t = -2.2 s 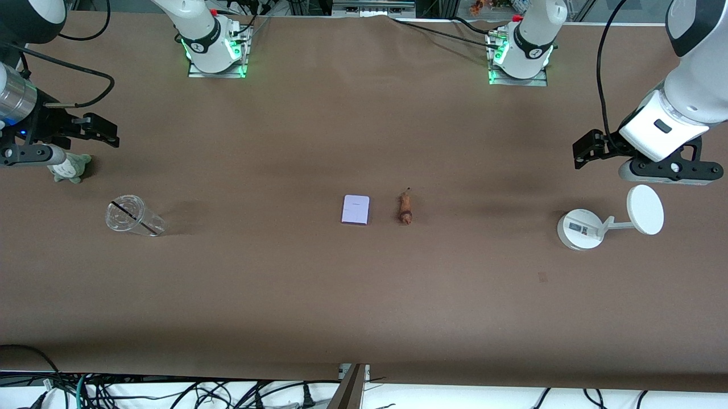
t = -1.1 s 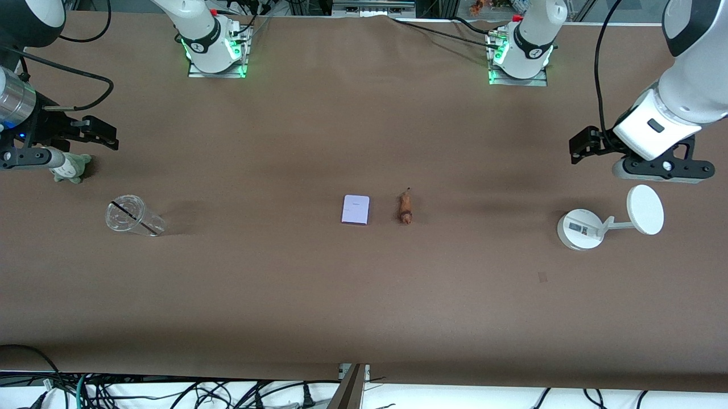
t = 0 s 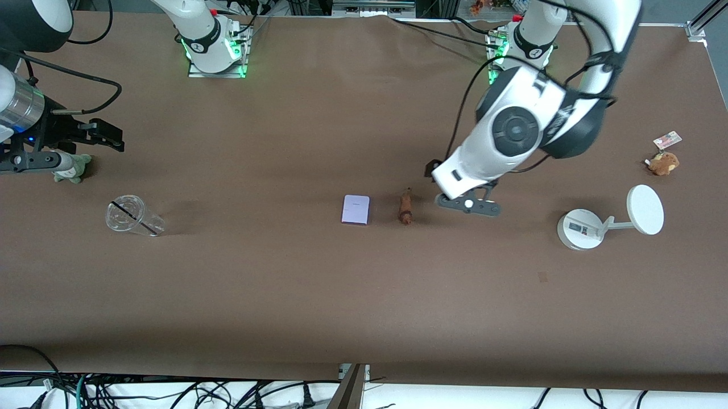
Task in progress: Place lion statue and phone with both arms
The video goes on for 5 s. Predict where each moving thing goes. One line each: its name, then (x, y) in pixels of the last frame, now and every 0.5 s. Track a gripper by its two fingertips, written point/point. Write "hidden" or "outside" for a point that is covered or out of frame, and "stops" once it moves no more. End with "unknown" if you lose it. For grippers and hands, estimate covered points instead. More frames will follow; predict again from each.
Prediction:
small brown lion statue: (406, 208) hidden hidden hidden hidden hidden hidden hidden hidden (536, 228) (536, 228)
robot's left gripper: (437, 178)/(473, 185) (398, 200)/(430, 203) (393, 206)/(423, 209) (399, 208)/(415, 209) (401, 212)/(412, 213) (463, 219)/(476, 219) (534, 228)/(547, 229) (537, 230)/(549, 232) (528, 231)/(551, 234) (541, 231)/(579, 236) (581, 210)/(628, 212)
robot's right gripper: (77, 150)/(120, 148) (77, 150)/(121, 148) (77, 150)/(121, 148) (77, 150)/(121, 148) (94, 150)/(138, 147) (166, 153)/(208, 154) (266, 181)/(302, 185) (314, 207)/(347, 213) (332, 216)/(362, 222) (340, 218)/(369, 223) (341, 218)/(369, 223)

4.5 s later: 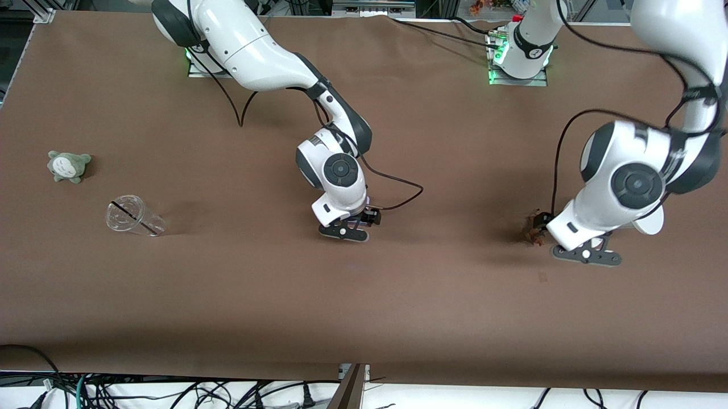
lavender folded phone: hidden hidden hidden hidden (267, 219) (248, 222) (214, 226) (202, 230) (198, 234) stops
robot's left gripper: (542, 230)/(580, 235) (583, 209)/(629, 211) (599, 198)/(646, 199) (601, 182)/(649, 182) (596, 158)/(643, 157) (588, 153)/(634, 153) stops
robot's right gripper: (340, 218)/(369, 223) (341, 218)/(369, 222) (343, 219)/(368, 222) (326, 227)/(352, 230) (277, 231)/(307, 232) (224, 235)/(253, 234) (200, 241)/(227, 239) (188, 244)/(215, 241) (188, 247)/(214, 244) stops

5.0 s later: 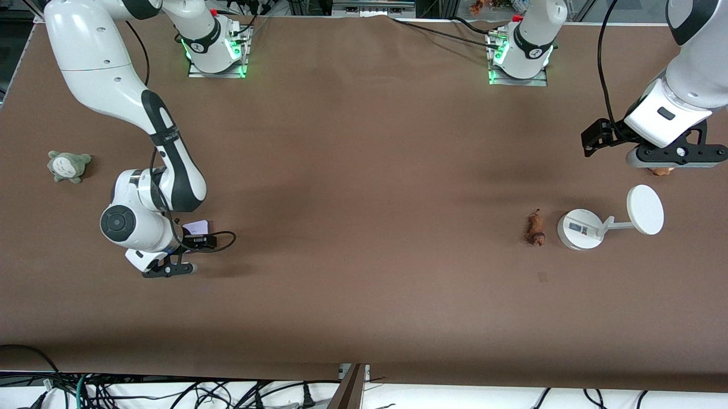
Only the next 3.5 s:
robot's right gripper: (183, 248)/(211, 246) (173, 245)/(205, 242) (132, 211)/(169, 207) (85, 162)/(130, 157) (79, 150)/(125, 145) (81, 146)/(126, 141) (90, 131)/(133, 126) (91, 130)/(134, 125)

